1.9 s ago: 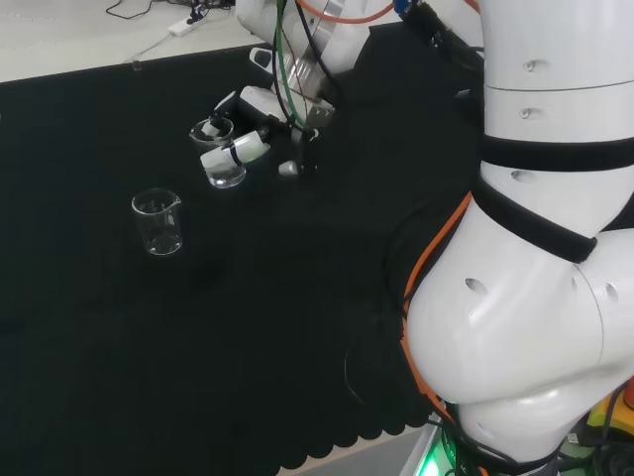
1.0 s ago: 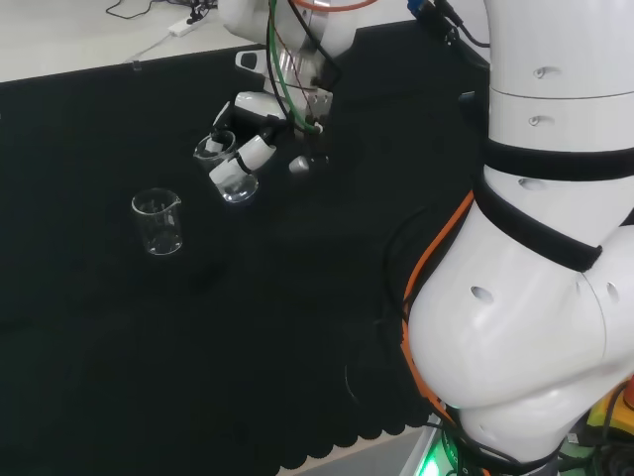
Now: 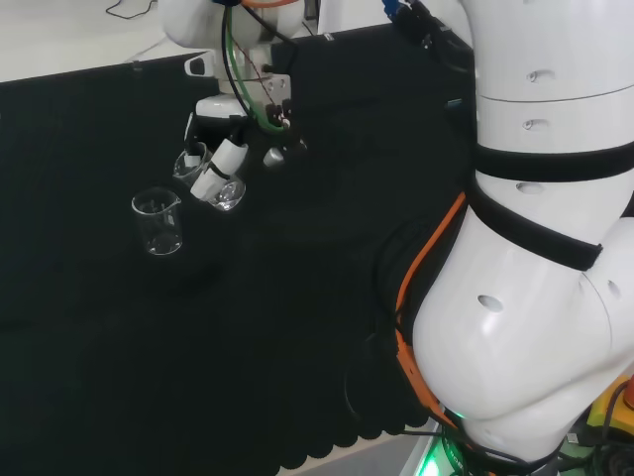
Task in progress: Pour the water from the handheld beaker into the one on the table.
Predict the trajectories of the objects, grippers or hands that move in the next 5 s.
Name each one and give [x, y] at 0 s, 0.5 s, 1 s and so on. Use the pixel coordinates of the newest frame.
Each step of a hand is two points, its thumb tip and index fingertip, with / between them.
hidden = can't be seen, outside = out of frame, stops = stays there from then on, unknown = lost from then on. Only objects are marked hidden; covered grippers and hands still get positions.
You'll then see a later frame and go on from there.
clear glass beaker: [209, 177] [201, 181] [203, 181] [203, 180] [202, 178] [204, 178] [201, 178] [197, 178] [194, 178] stops
white robot hand: [196, 193]/[190, 163] [188, 200]/[180, 169] [192, 202]/[183, 171] [192, 201]/[184, 170] [192, 199]/[186, 170] [193, 200]/[187, 170] [191, 201]/[186, 170] [187, 202]/[182, 171] [184, 202]/[179, 172] stops

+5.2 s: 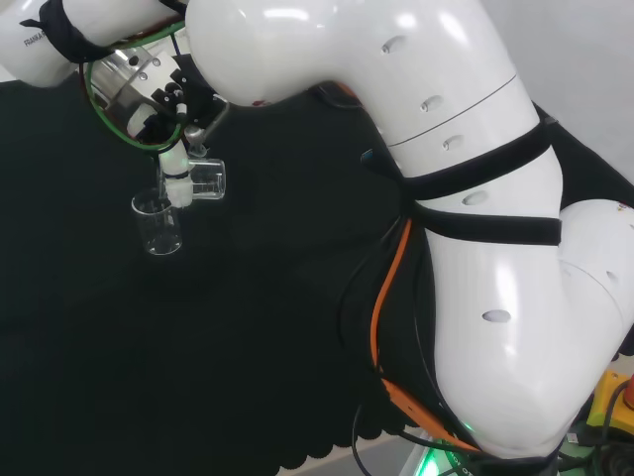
clear glass beaker: [191, 178] [191, 179] [189, 180] [187, 179] [185, 176] [184, 174] [183, 174] [182, 174] [180, 175] stops
white robot hand: [181, 204]/[176, 173] [181, 205]/[176, 174] [179, 206]/[174, 175] [177, 204]/[172, 173] [175, 202]/[171, 172] [174, 200]/[169, 170] [173, 200]/[169, 170] [171, 201]/[167, 170] [170, 203]/[165, 172] [165, 203]/[161, 173] [164, 203]/[160, 173]

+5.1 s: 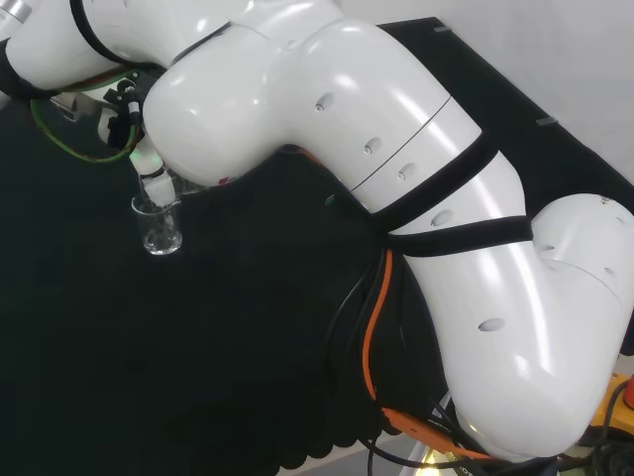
clear glass beaker: [175, 175] [175, 175] [175, 175] [175, 175] [175, 175] [177, 175] [179, 174] [180, 172] [181, 171] [186, 166] [191, 157]
white robot hand: [164, 203]/[160, 173] [165, 203]/[160, 173] [165, 203]/[160, 173] [165, 203]/[160, 173] [165, 203]/[160, 173] [167, 202]/[162, 172] [169, 202]/[164, 171] [170, 200]/[165, 169] [171, 197]/[166, 167] [177, 192]/[171, 161] [182, 182]/[173, 149]

